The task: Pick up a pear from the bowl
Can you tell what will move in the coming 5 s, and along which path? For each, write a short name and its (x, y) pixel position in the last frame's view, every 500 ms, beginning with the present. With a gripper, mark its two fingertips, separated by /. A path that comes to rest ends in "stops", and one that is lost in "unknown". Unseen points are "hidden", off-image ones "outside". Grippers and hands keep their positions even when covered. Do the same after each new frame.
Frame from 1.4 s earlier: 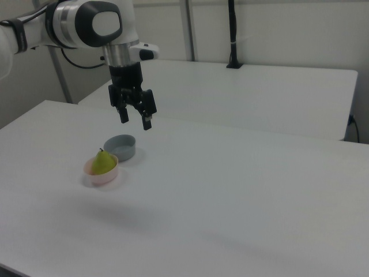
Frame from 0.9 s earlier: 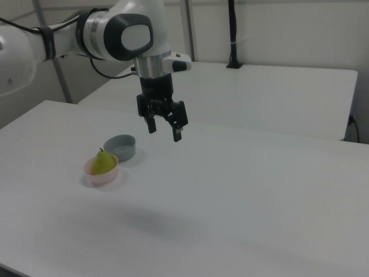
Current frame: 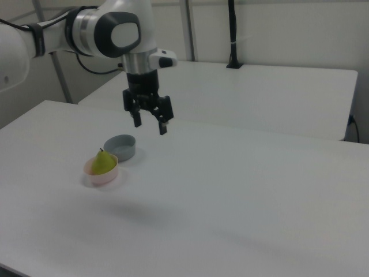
green pear: (103, 164) (103, 164) (103, 164) (103, 164) (104, 164) (105, 163) (112, 153) (119, 142) (134, 145) (153, 157) (160, 173)
gripper: (163, 134)/(140, 127) (112, 121)/(87, 119) (116, 141)/(92, 139) (113, 159)/(91, 159) (112, 164)/(93, 165) (111, 164)/(95, 165) (103, 145)/(85, 146) (108, 135)/(89, 135) (150, 144)/(129, 143) (163, 160)/(143, 159) (171, 177)/(153, 177)

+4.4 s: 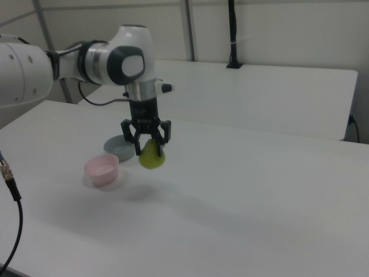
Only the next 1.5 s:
green pear: (152, 155) (159, 170) (164, 180) (164, 180)
gripper: (160, 156)/(141, 155) (171, 176)/(153, 176) (175, 175)/(149, 174) (168, 134)/(144, 131)

